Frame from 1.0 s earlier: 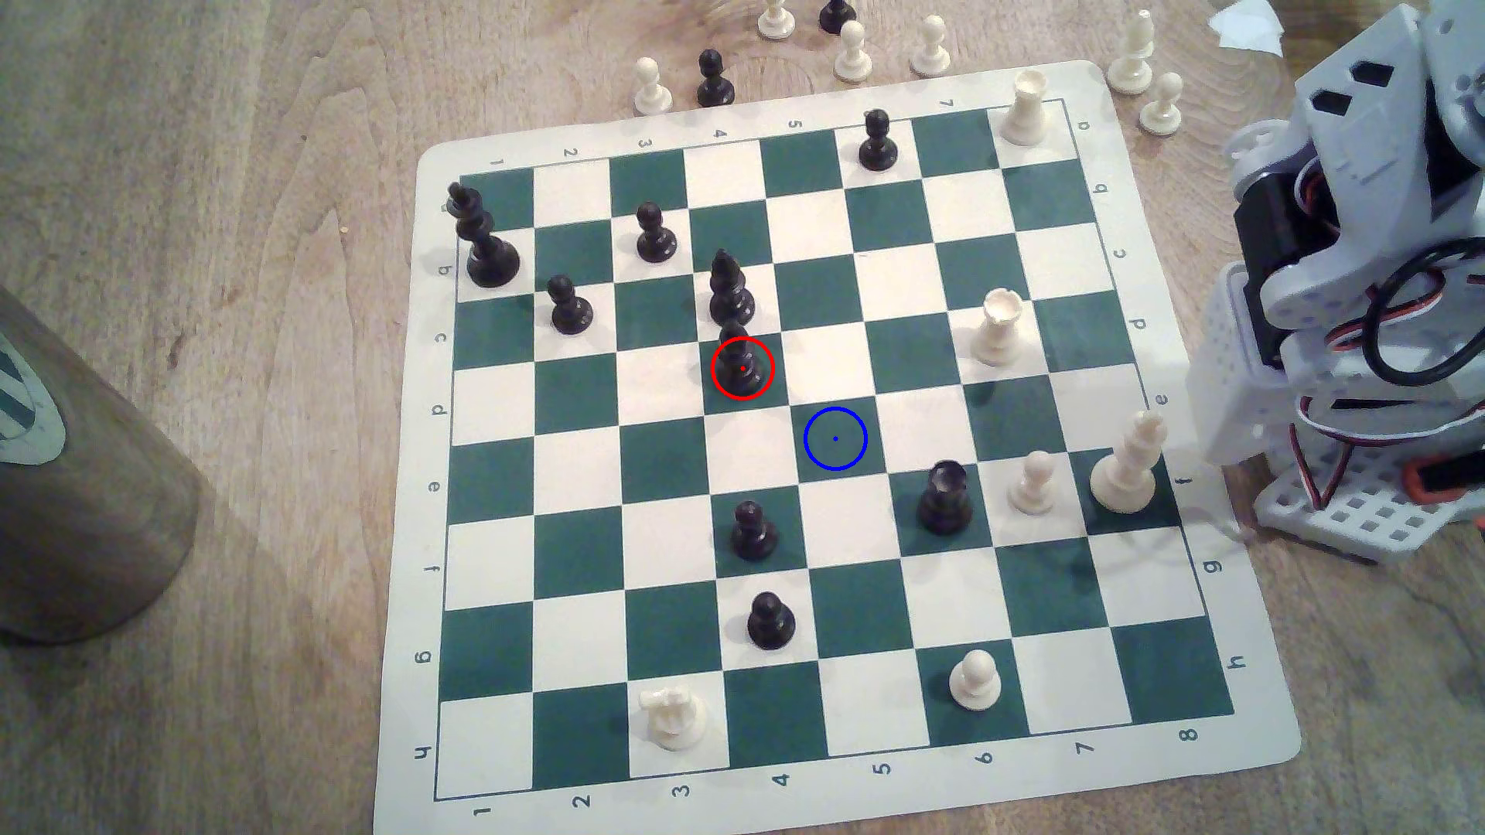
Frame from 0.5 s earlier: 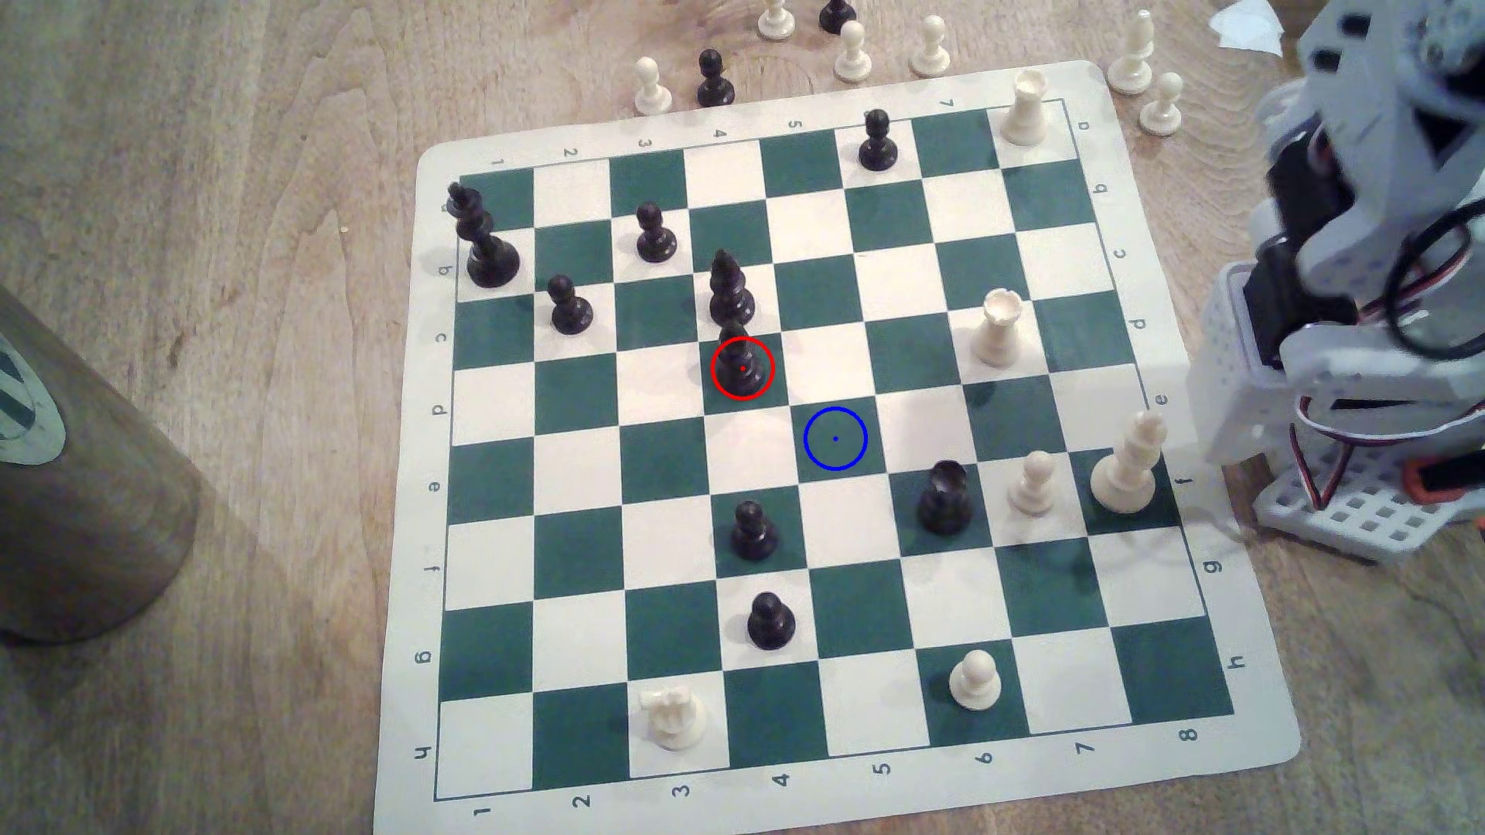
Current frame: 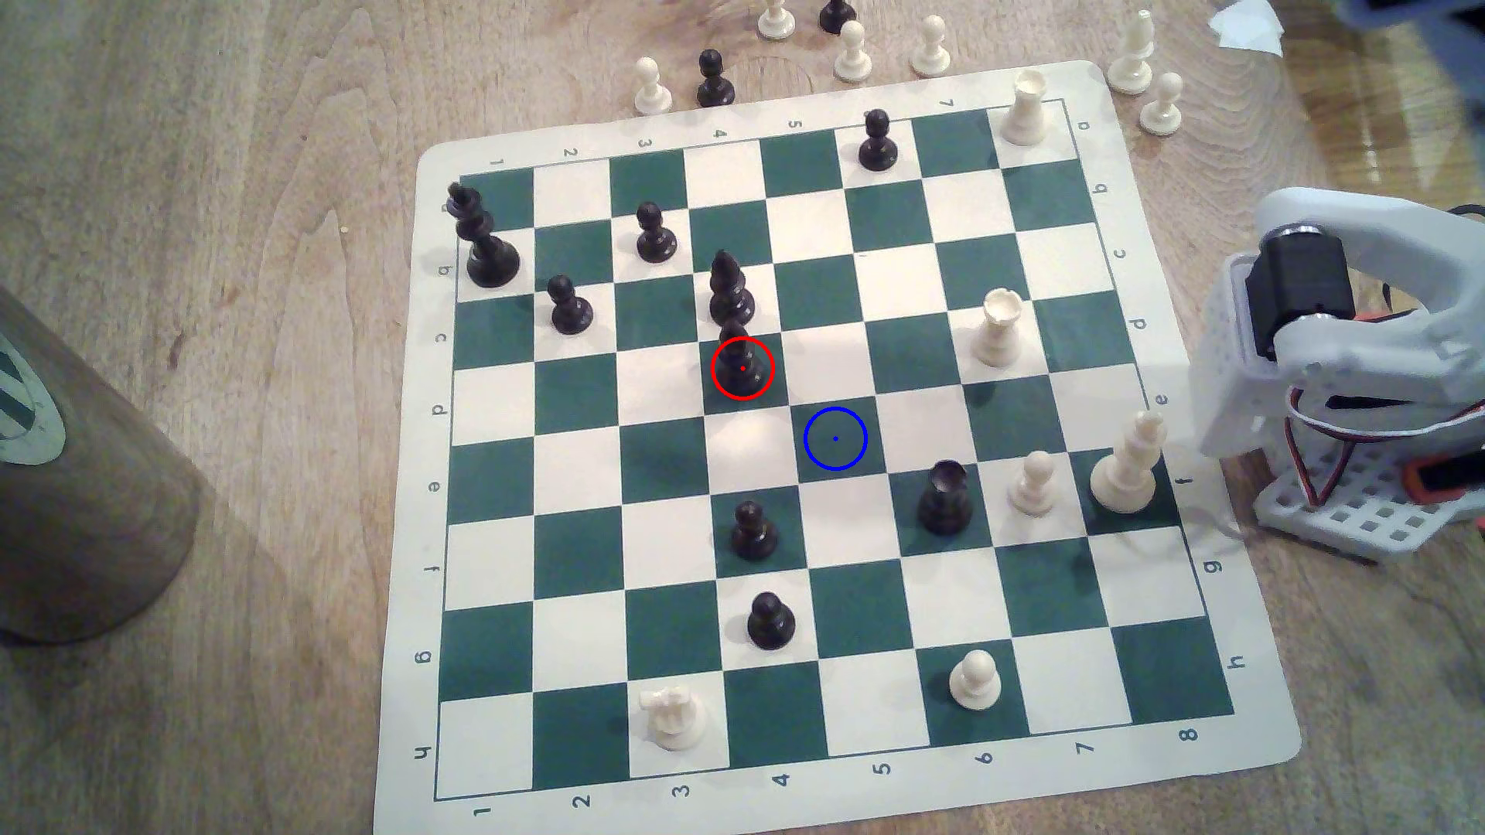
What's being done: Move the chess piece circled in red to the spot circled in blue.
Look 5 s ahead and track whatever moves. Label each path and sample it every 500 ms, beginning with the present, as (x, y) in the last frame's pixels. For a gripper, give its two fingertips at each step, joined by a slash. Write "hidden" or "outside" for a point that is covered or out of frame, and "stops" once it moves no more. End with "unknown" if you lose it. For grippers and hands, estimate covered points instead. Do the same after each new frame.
gripper: outside (955, 82)/(956, 70) (853, 249)/(864, 208) (742, 316)/(758, 277) (712, 342)/(731, 303) (734, 366)/(752, 328) (726, 364)/(744, 329) (723, 388)/(739, 354) (720, 390)/(738, 355) (717, 379)/(726, 362) (712, 369)/(721, 352)

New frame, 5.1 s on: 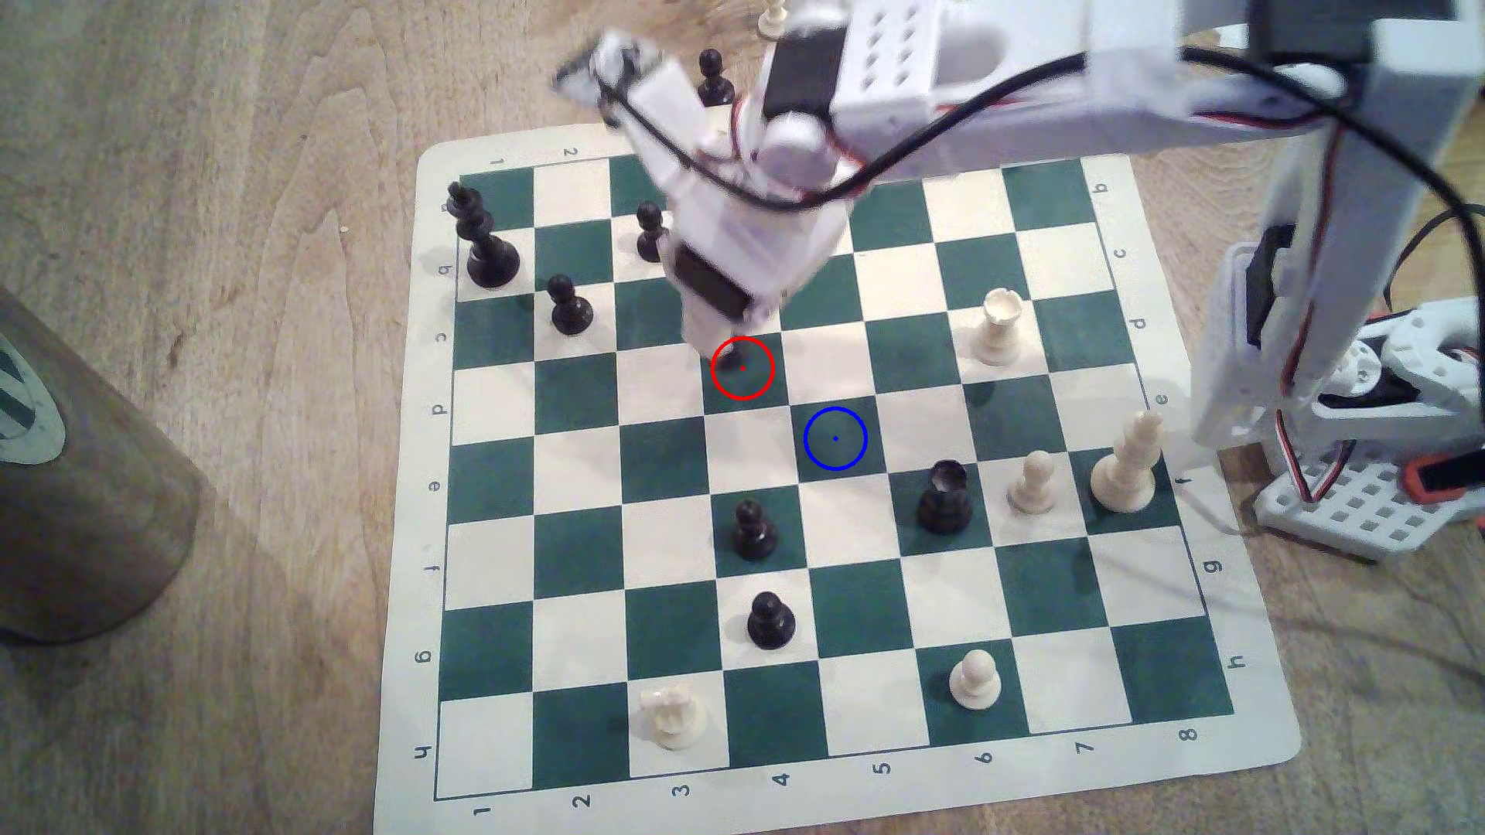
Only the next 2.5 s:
black pawn: (726, 339) (769, 375) (812, 412) (838, 432) stops
gripper: (706, 356)/(715, 339) (767, 345)/(775, 326) (827, 428)/(831, 408) (815, 447)/(820, 428) (815, 450)/(820, 431) (843, 452)/(852, 406)

